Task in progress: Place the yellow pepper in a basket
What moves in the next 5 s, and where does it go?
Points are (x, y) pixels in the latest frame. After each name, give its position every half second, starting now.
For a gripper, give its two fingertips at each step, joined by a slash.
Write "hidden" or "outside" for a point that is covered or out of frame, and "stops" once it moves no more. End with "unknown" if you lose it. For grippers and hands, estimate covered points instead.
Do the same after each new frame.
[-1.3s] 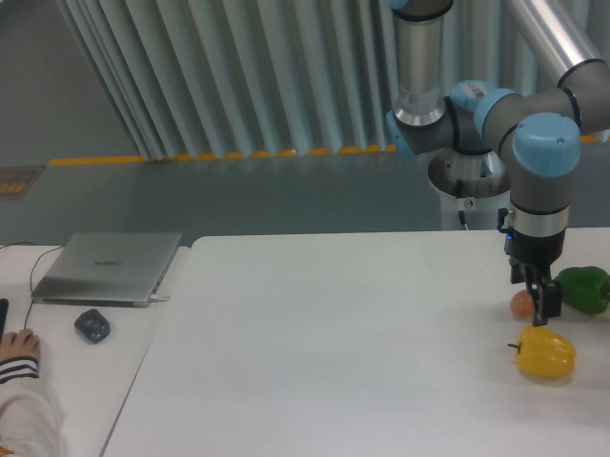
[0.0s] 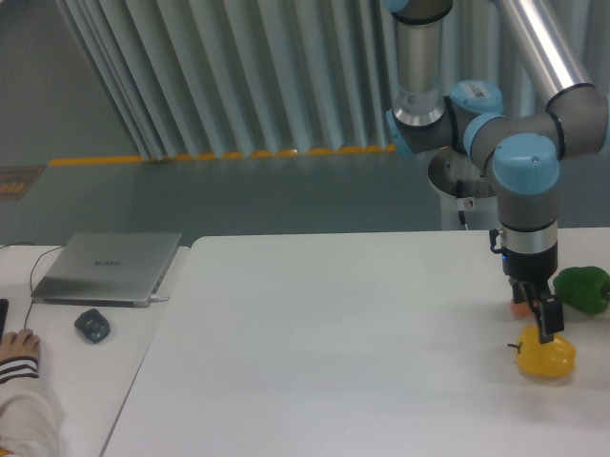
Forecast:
yellow bell pepper: (545, 353) (545, 353) (545, 353) (545, 353) (546, 352) (555, 346) (590, 336) hidden hidden hidden hidden
gripper: (544, 336)/(519, 301) (549, 359)/(538, 317) (550, 357)/(542, 315) (550, 364)/(541, 321) (549, 359)/(542, 332) (552, 350)/(547, 334) (605, 335)/(593, 321) outside outside outside outside

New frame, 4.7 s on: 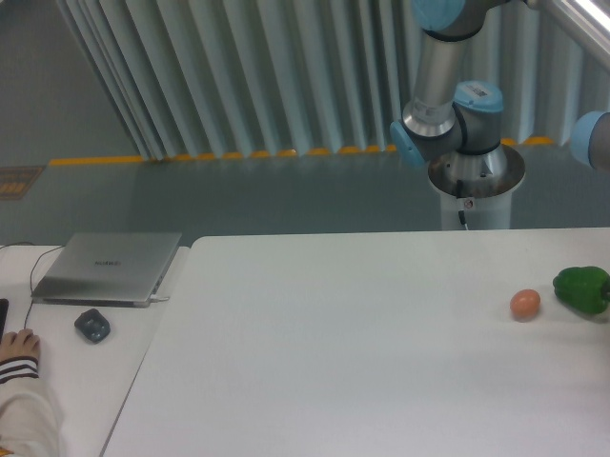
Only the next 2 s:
gripper: outside outside outside outside (545, 329)/(519, 290)

